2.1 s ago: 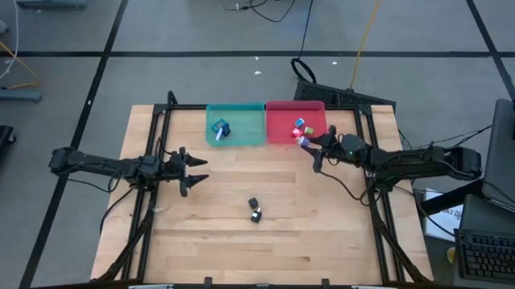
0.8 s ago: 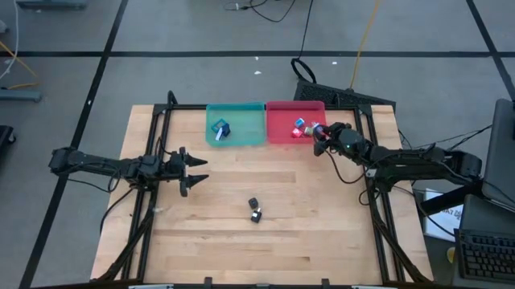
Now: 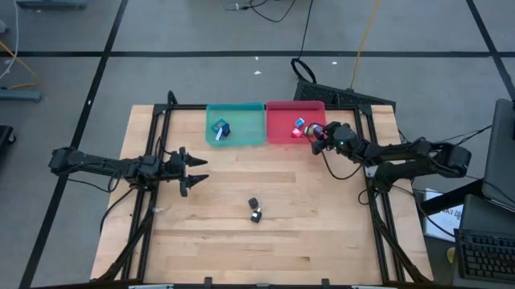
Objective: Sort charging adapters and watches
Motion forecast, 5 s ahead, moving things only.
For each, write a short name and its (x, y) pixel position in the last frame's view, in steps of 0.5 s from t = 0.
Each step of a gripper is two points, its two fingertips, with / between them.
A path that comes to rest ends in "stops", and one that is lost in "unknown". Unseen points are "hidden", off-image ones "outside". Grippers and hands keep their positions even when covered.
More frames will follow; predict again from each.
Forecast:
robot's right gripper: (314, 132)/(319, 129) (314, 132)/(319, 129) (314, 133)/(320, 130) (315, 133)/(320, 130) (314, 133)/(320, 130) (314, 134)/(320, 130) (314, 134)/(320, 130) (310, 133)/(316, 129) (304, 136)/(310, 131) (299, 143)/(303, 137) (297, 148)/(300, 141)

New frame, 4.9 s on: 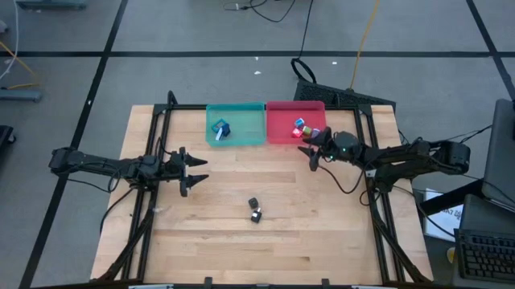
robot's right gripper: (297, 147)/(300, 140) (295, 155)/(297, 147) (293, 166)/(293, 158) (293, 181)/(291, 172) (280, 188)/(277, 176) (260, 208)/(255, 192) (257, 210)/(252, 195) (257, 210)/(252, 195) (255, 213)/(250, 198) (254, 211)/(250, 195) (250, 212)/(246, 197)

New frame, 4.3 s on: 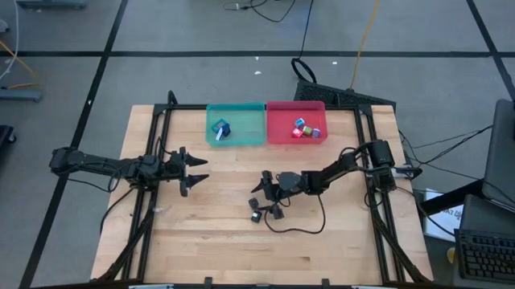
black charging adapter with silver prongs: (256, 216) (250, 216) (244, 217) (240, 217) stops
robot's right gripper: (254, 209)/(250, 194) (253, 211)/(249, 196) (252, 210)/(248, 195) (252, 209)/(249, 194) (252, 208)/(249, 196) (252, 209)/(249, 199) (252, 209)/(250, 200) (252, 211)/(249, 199) (255, 216)/(250, 206) stops

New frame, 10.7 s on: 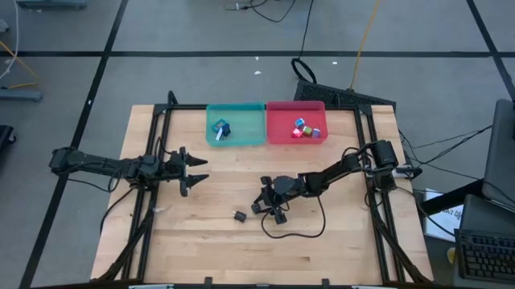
black cube charging adapter: (256, 208) (256, 208) (256, 208) (256, 208) (256, 208) (256, 208) (259, 202) (265, 193) (270, 183) (282, 159) (294, 139)
robot's right gripper: (256, 212)/(253, 203) (257, 213)/(254, 203) (256, 212)/(254, 204) (256, 212)/(254, 204) (257, 212)/(254, 204) (257, 212)/(254, 204) (257, 211)/(254, 203) (263, 198)/(261, 191) (270, 186)/(269, 179) (280, 161)/(282, 155) (289, 135)/(293, 130)

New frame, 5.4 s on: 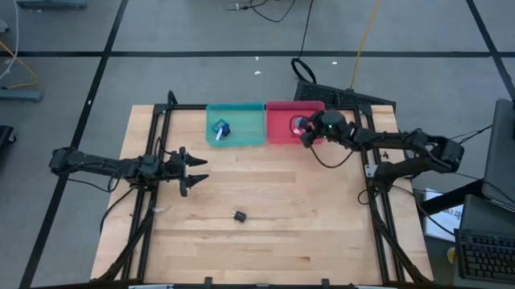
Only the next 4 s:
black cube charging adapter: (303, 124) (309, 130) (310, 132) stops
robot's left gripper: (208, 163)/(209, 175) (208, 163)/(209, 175) (208, 163)/(209, 175) (208, 163)/(209, 175) (208, 163)/(209, 175) (208, 163)/(209, 175) (208, 163)/(209, 175) (208, 162)/(209, 175) (203, 153)/(200, 165)
robot's right gripper: (301, 125)/(306, 120) (308, 132)/(313, 128) (307, 133)/(313, 129) (303, 132)/(310, 126) (290, 148)/(292, 140) (287, 177)/(285, 168) (288, 189)/(285, 179) (288, 195)/(284, 185) (288, 195)/(284, 185)

